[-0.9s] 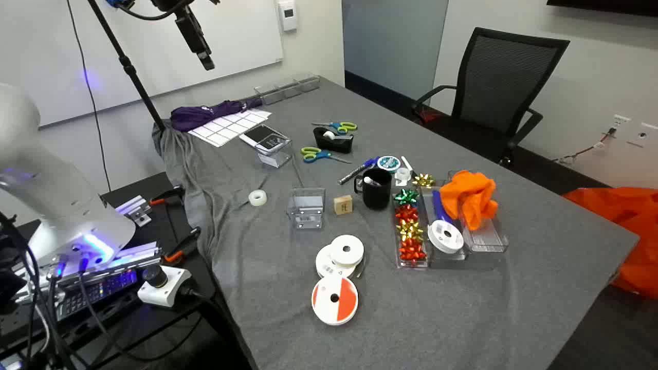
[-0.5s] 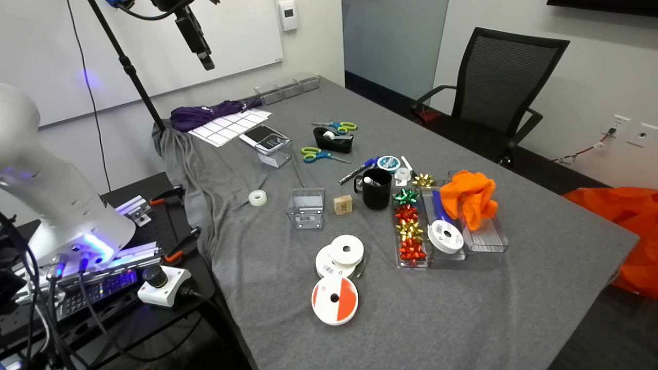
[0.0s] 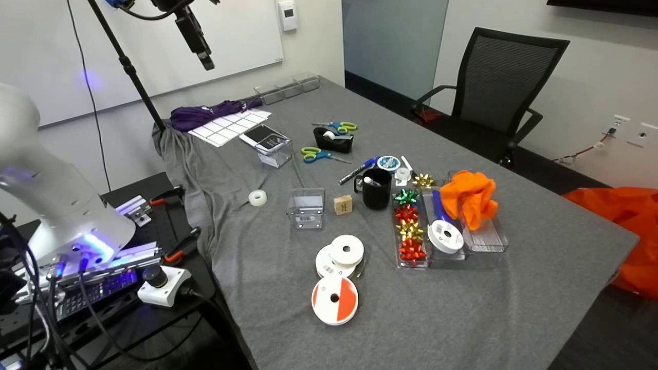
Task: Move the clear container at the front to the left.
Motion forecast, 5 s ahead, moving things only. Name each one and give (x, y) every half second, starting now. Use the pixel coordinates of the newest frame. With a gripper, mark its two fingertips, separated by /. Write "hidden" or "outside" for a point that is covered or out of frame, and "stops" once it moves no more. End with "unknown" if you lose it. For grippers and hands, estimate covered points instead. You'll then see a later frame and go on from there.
clear plastic container: (306, 209) (306, 209) (306, 209) (306, 209) (306, 209) (306, 209) (306, 209) (306, 209) (306, 209) (299, 182) (292, 163)
gripper: (212, 66)/(208, 54) (219, 78)/(217, 65) (245, 117)/(247, 102) (258, 126)/(262, 110) (265, 137)/(270, 120) (293, 168)/(298, 150) (307, 197)/(312, 177) (313, 203)/(316, 188) (317, 203)/(318, 198) (313, 180)/(313, 179) (297, 140)/(297, 140)

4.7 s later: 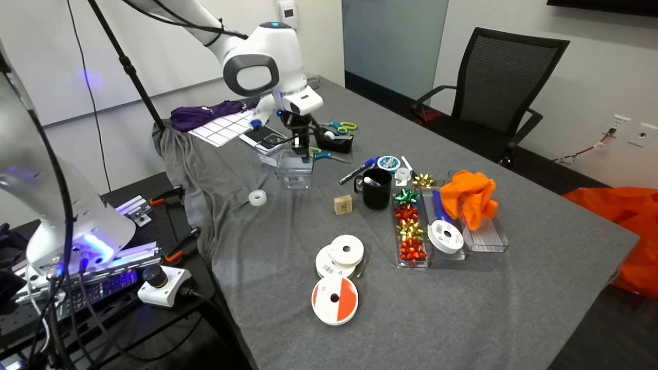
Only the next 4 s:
clear plastic container: (295, 170) (290, 159) (284, 148) (271, 150) (258, 159) (247, 168) (246, 168) stops
gripper: (308, 163)/(308, 162) (296, 142)/(296, 141) (293, 140)/(293, 139) (273, 141)/(273, 141) (256, 150)/(255, 149) (242, 158)/(241, 158) (241, 157)/(241, 157) (240, 165)/(236, 164) (243, 161)/(230, 158)

